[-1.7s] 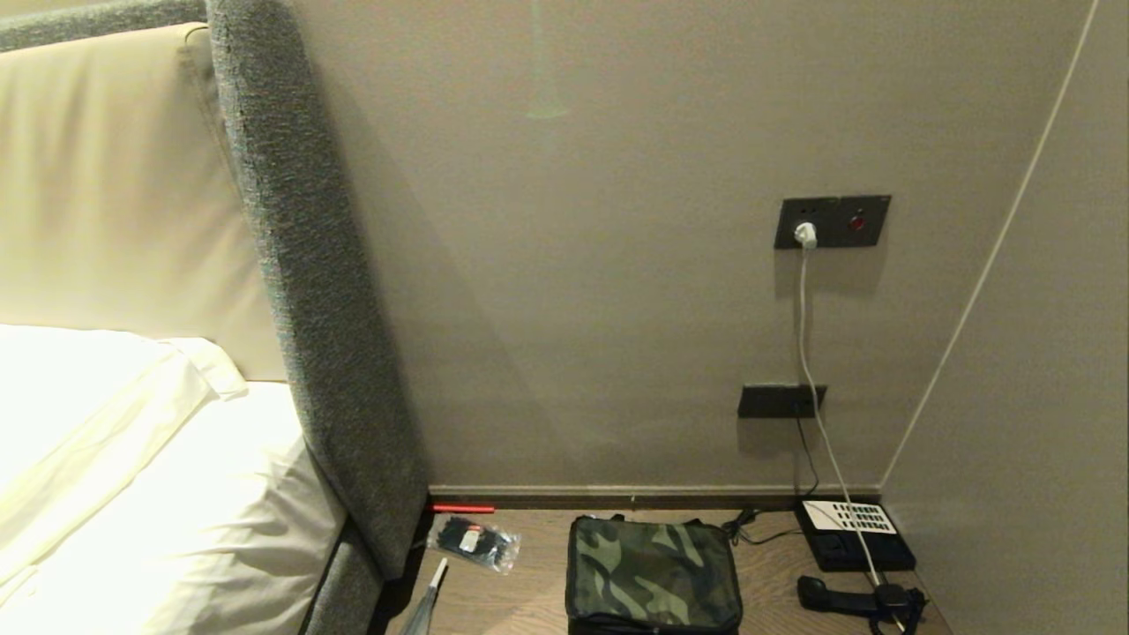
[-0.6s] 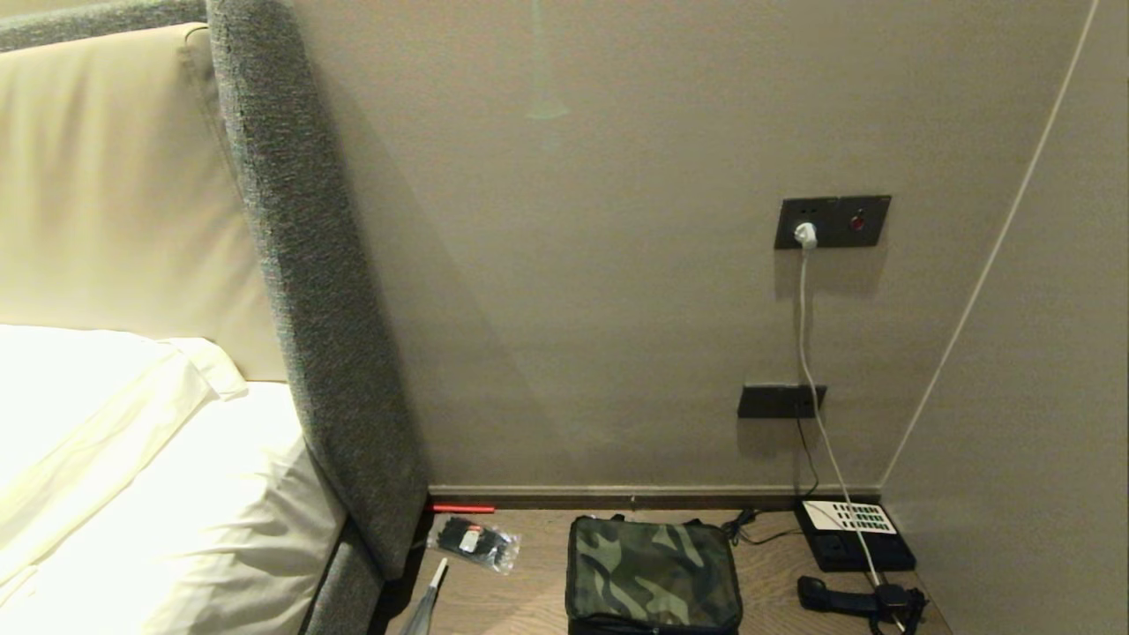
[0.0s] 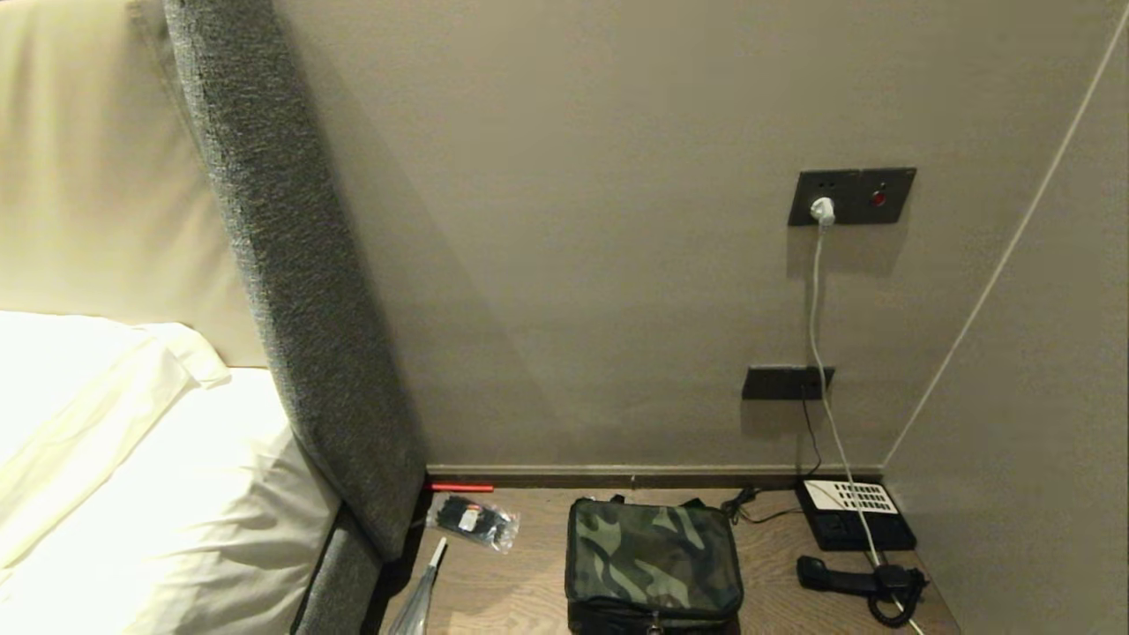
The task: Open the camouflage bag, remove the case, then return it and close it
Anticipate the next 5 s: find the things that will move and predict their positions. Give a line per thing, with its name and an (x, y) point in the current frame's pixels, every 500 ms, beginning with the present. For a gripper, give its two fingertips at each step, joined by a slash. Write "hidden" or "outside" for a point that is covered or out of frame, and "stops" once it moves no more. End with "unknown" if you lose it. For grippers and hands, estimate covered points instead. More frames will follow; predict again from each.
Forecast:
camouflage bag: (653, 570) (654, 547) (655, 524) (657, 500) (659, 476) (663, 455) (667, 435) (673, 416) (680, 400) (686, 390) (689, 387)

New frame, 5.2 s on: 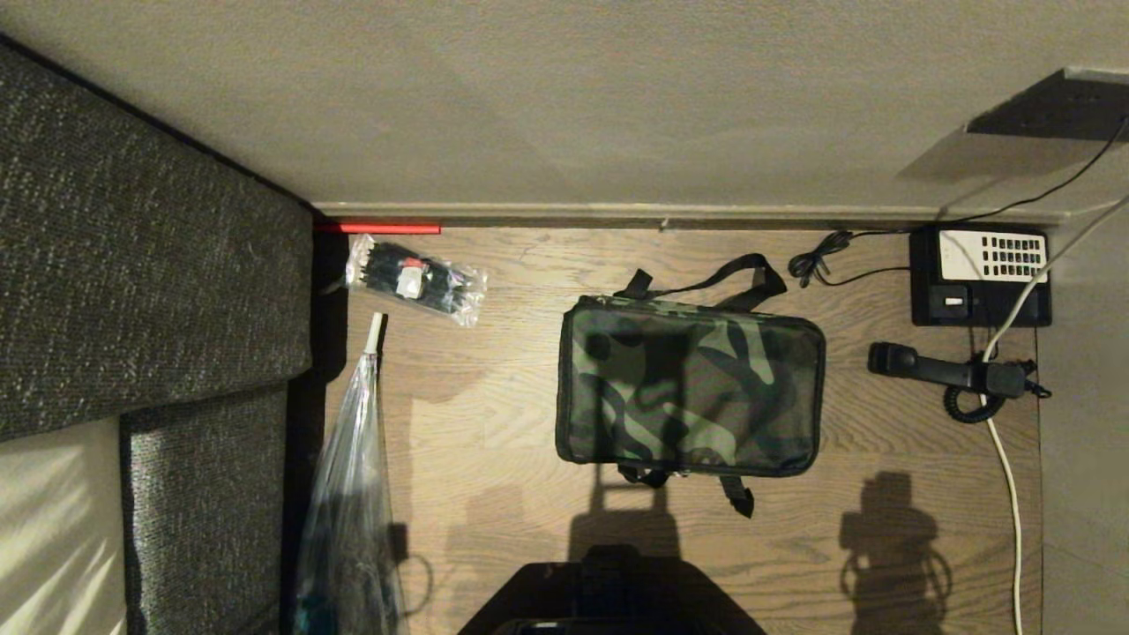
camouflage bag: (690, 386) (690, 386) (690, 386) (690, 386) (690, 383) (688, 357) (687, 331) (686, 311) stops
robot's right gripper: outside outside outside outside outside outside outside outside outside (1003, 622)/(1005, 621) (768, 456)/(770, 456)

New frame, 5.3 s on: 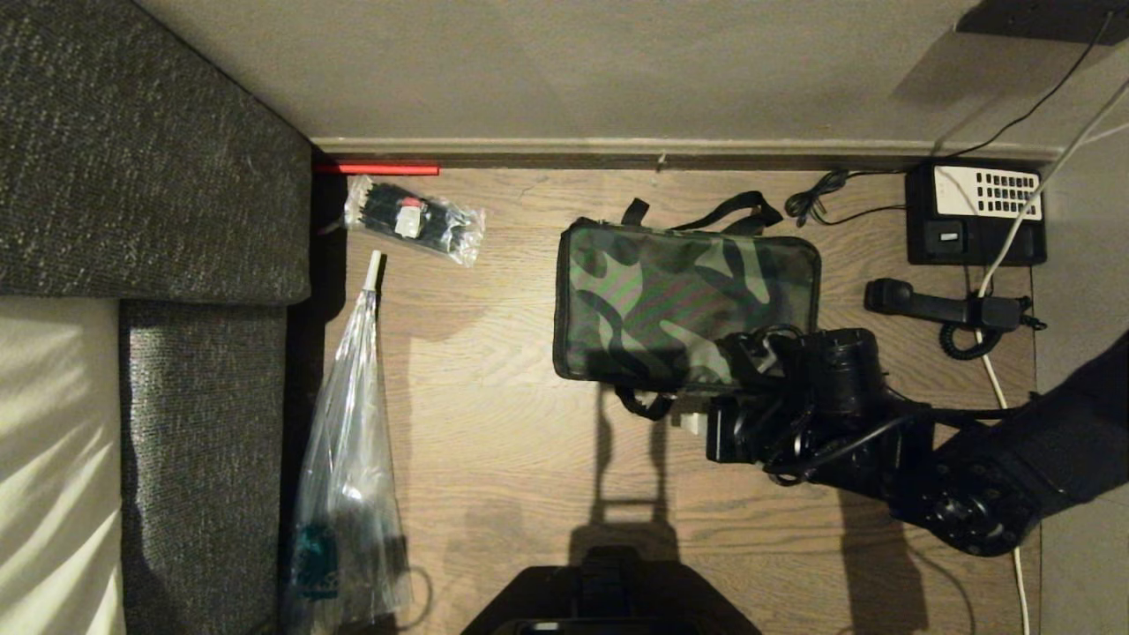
robot's right gripper: (684, 422)/(700, 422) (656, 436)/(702, 424) (648, 422)/(710, 412) (637, 432)/(704, 423) (627, 411)/(695, 404) (627, 400)/(694, 395) (644, 403)/(687, 399) (666, 404)/(667, 404) (675, 414)/(677, 413) (665, 415)/(681, 413) (640, 410)/(688, 405)

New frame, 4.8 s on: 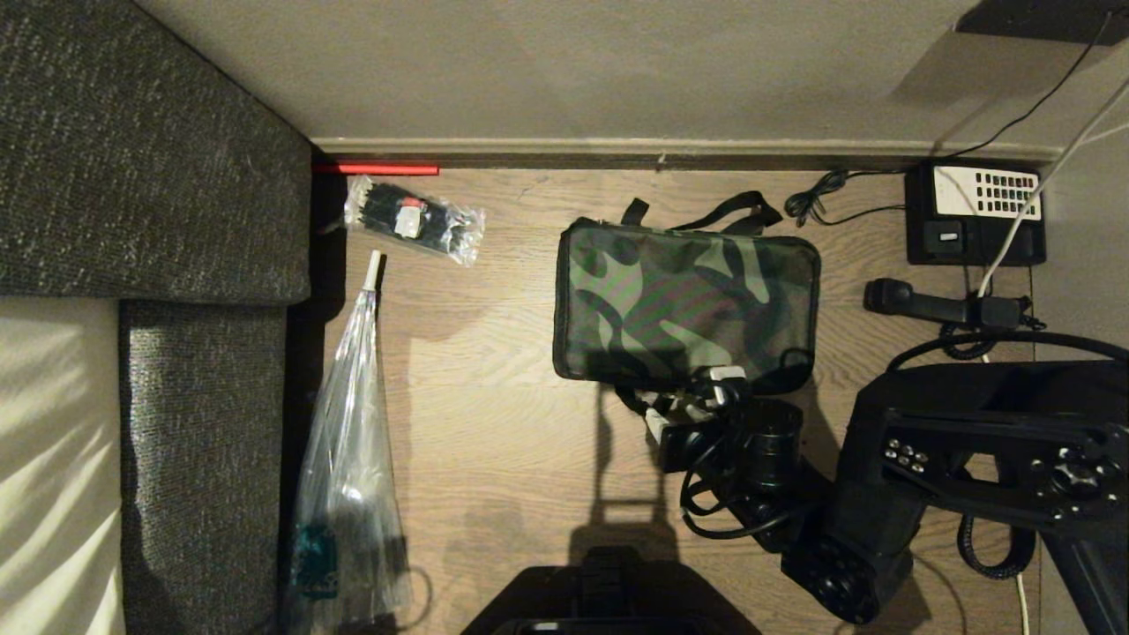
robot's right gripper: (647, 416)/(687, 411) (634, 412)/(690, 405) (630, 408)/(693, 402) (633, 391)/(700, 386) (636, 393)/(704, 387) (640, 399)/(691, 395) (663, 399)/(665, 398) (661, 397)/(667, 397) (640, 400)/(683, 395) (629, 395)/(687, 388) (648, 391)/(680, 388)

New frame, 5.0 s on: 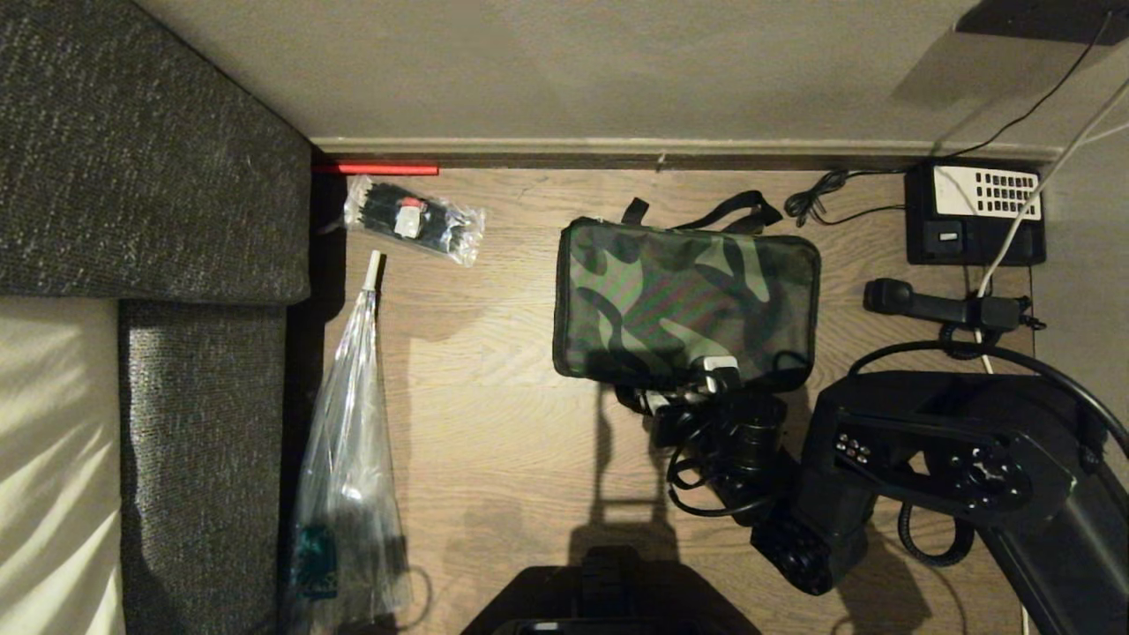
robot's right gripper: (648, 391)/(680, 388) (663, 393)/(665, 392) (678, 386)/(680, 386) (697, 396)/(699, 396) (705, 400)/(707, 400) (709, 399)/(711, 398) (711, 421)/(713, 421) (721, 431)/(723, 431) (738, 430)/(740, 430) (759, 419)/(761, 419) (776, 413)/(778, 413)

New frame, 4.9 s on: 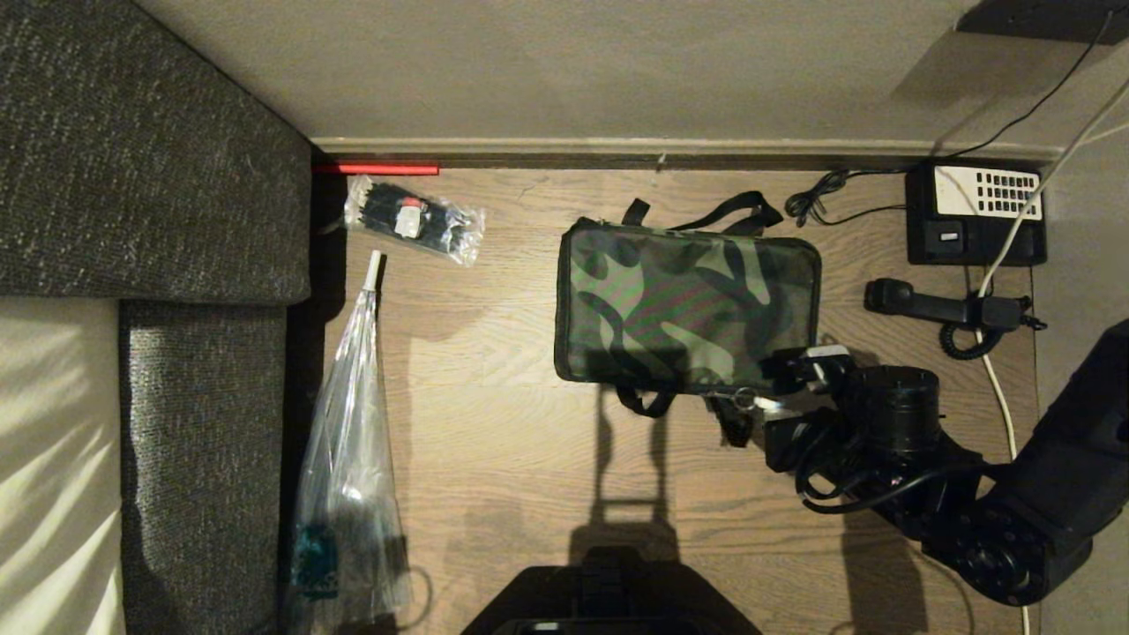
robot's right gripper: (774, 414)/(776, 414) (794, 414)/(796, 414) (812, 412)/(814, 412) (835, 407)/(837, 407) (853, 401)/(855, 401) (868, 397)/(870, 397) (868, 396)/(870, 396) (865, 408)/(867, 408) (873, 407)/(875, 407) (884, 398)/(886, 398) (886, 384)/(888, 384)

